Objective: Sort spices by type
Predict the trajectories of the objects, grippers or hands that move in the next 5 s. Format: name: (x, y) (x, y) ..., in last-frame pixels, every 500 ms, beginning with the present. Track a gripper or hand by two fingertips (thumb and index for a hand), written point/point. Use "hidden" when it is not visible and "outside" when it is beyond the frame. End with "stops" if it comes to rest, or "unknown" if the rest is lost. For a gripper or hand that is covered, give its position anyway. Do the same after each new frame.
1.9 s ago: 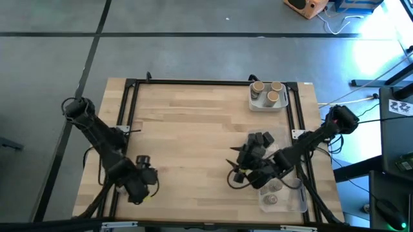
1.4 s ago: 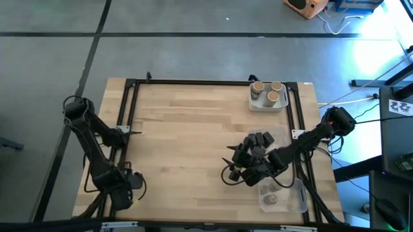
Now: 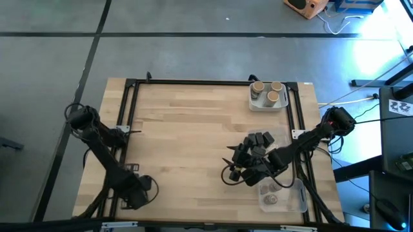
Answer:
robot's left gripper: (132, 184)/(131, 192) (163, 175)/(163, 182) (190, 175)/(189, 182) (194, 174)/(193, 183) (191, 169)/(190, 182) (173, 168)/(174, 181) (176, 172)/(176, 183) stops
robot's right gripper: (223, 157)/(227, 147) (223, 162)/(226, 152) (224, 164)/(227, 153) (224, 164)/(227, 154) (224, 164)/(227, 154) (219, 165)/(222, 154) (202, 182)/(202, 170) (192, 184)/(192, 170) (193, 186)/(194, 170) (193, 181)/(194, 173) (197, 181)/(198, 173)

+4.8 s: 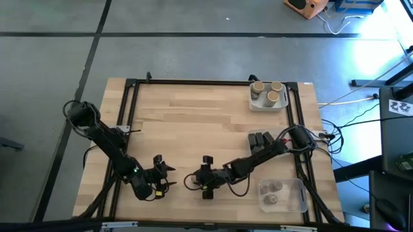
small glass shaker with metal cap: (196, 179) hidden hidden hidden hidden hidden hidden hidden (277, 191) stops
robot's left gripper: (176, 170)/(177, 182) (176, 170)/(178, 181) (179, 167)/(181, 178) (182, 163)/(185, 175) (185, 162)/(187, 173) (185, 162)/(187, 173) (185, 162)/(187, 173) (184, 162)/(187, 173) (185, 159)/(185, 168) (184, 145)/(184, 148) (183, 132)/(183, 132)
robot's right gripper: (194, 181)/(194, 173) (211, 183)/(211, 175) (237, 186)/(239, 177) (266, 189)/(270, 182) (279, 193)/(284, 187) (275, 192)/(279, 186) (273, 191)/(279, 184) (274, 194)/(280, 186) (242, 176)/(245, 167) (230, 146)/(230, 145) (239, 128)/(239, 127)

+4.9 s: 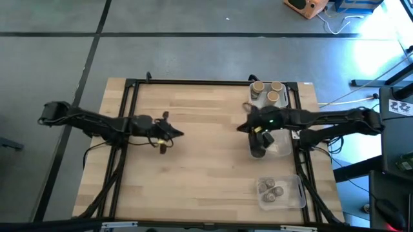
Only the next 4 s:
human hand: outside outside outside outside outside outside outside (389, 229)/(392, 217) (383, 217)/(385, 206)
robot's left gripper: (184, 136)/(184, 136) (177, 129)/(177, 129) (175, 127)/(175, 128) (174, 126)/(174, 126) (167, 126)/(167, 126) (164, 125)/(164, 125) stops
robot's right gripper: (237, 130)/(237, 129) (247, 126)/(247, 126) (257, 123)/(257, 123) (260, 122)/(260, 121) stops

